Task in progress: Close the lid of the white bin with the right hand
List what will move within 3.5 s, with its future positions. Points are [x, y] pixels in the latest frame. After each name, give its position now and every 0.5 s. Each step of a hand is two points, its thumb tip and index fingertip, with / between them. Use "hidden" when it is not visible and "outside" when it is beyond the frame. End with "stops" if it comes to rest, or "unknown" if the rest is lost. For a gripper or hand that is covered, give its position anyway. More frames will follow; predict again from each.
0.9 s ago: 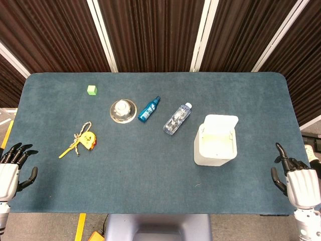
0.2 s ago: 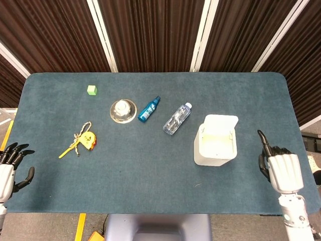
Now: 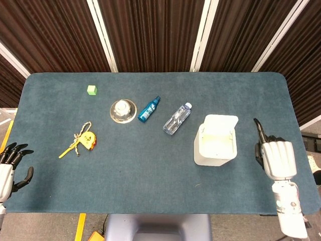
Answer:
right robot hand: [257, 144]/[255, 119] [235, 127]/[230, 103] [227, 133]/[221, 114] [226, 147]/[219, 133] [230, 157]/[223, 145] [238, 156]/[231, 143] [237, 160]/[230, 144] [260, 170]/[253, 150]

